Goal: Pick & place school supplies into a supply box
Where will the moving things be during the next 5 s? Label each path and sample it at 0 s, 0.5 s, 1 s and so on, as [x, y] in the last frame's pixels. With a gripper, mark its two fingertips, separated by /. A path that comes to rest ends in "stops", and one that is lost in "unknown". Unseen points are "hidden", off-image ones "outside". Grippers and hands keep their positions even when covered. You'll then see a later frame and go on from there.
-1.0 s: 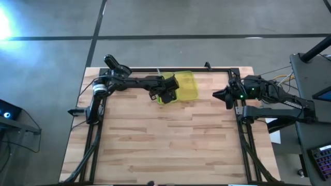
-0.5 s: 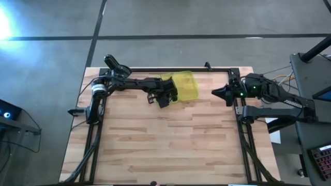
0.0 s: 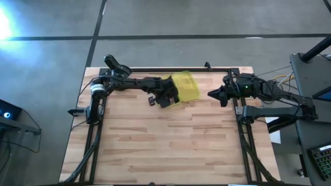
robot's left gripper: [169, 100]/[165, 101] [172, 82]/[170, 85] [165, 81]/[165, 81] [156, 77]/[156, 77] [123, 61]/[123, 61] [94, 60]/[94, 60] [101, 75]/[101, 75] [111, 80]/[111, 80] [121, 86]/[121, 86] [129, 95]/[129, 95] [130, 95]/[130, 95]
robot's right gripper: [208, 94]/[208, 93] [204, 91]/[205, 90] [186, 84]/[187, 83] [183, 82]/[183, 82] [211, 58]/[211, 58] [243, 58]/[243, 57] [247, 71]/[247, 71] [238, 79]/[238, 79] [226, 83]/[226, 83] [212, 93]/[212, 93] [211, 94]/[211, 94]

